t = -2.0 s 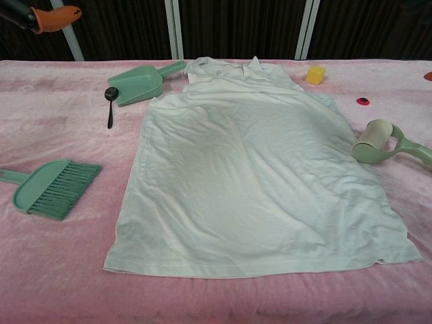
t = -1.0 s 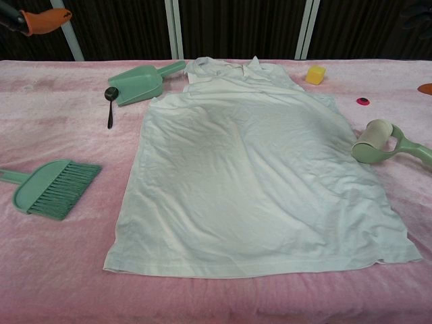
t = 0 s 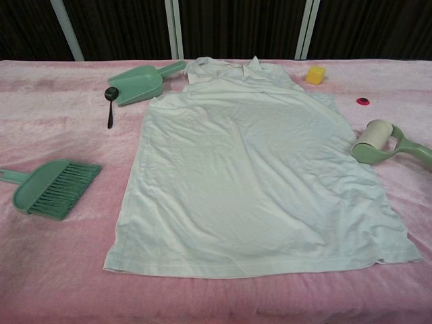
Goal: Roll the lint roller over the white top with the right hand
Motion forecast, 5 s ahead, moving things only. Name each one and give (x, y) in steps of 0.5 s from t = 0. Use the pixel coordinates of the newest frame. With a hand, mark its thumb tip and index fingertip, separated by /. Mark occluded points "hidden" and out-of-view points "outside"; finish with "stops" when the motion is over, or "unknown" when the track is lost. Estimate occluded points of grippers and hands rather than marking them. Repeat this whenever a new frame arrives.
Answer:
green lint roller: (391, 144) (391, 144) (391, 144) (391, 144) (391, 144) (391, 144) (391, 142) (391, 132) (384, 123) (356, 128) (323, 136)
right robot hand: outside outside (427, 159)/(431, 138) (419, 156)/(425, 138) (414, 154)/(421, 138) (413, 157)/(419, 145) (412, 155)/(419, 144) (413, 144)/(421, 134) (406, 132)/(413, 121) (372, 130)/(375, 120) (336, 137)/(337, 126)

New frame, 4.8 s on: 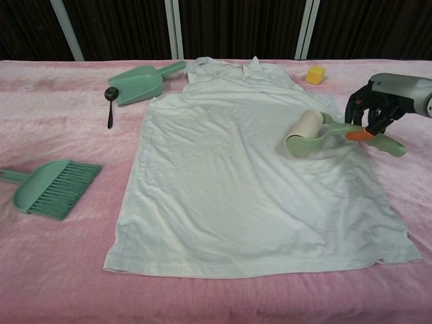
green lint roller: (334, 136) (307, 137) (274, 135) (267, 136) (307, 139) (349, 143) (329, 145) (285, 145) (255, 144) (259, 144) (312, 146)
right robot hand: (347, 136)/(348, 125) (319, 140)/(320, 128) (286, 137)/(287, 125) (282, 139)/(282, 126) (322, 141)/(320, 127) (362, 143)/(359, 129) (340, 145)/(337, 131) (297, 146)/(294, 132) (269, 148)/(266, 133) (274, 146)/(271, 131) (326, 148)/(321, 133)

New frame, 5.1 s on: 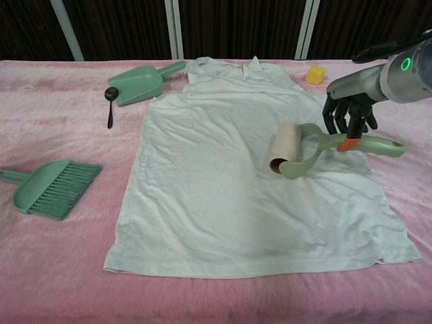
green lint roller: (325, 147) (355, 149) (319, 150) (264, 153) (292, 153) (335, 152) (368, 158) (363, 140) (383, 107) (396, 119) (398, 131)
right robot hand: (338, 149)/(333, 134) (371, 149)/(365, 134) (329, 151)/(323, 136) (278, 157)/(273, 141) (304, 156)/(298, 141) (346, 153)/(340, 138) (398, 157)/(389, 142) (383, 140)/(377, 125) (416, 111)/(412, 96) (431, 127)/(429, 112) (431, 137)/(420, 120)

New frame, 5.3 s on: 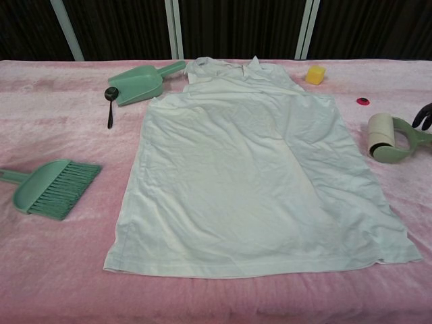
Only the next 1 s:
right robot hand: (431, 143)/(414, 126) (431, 114)/(428, 79) outside

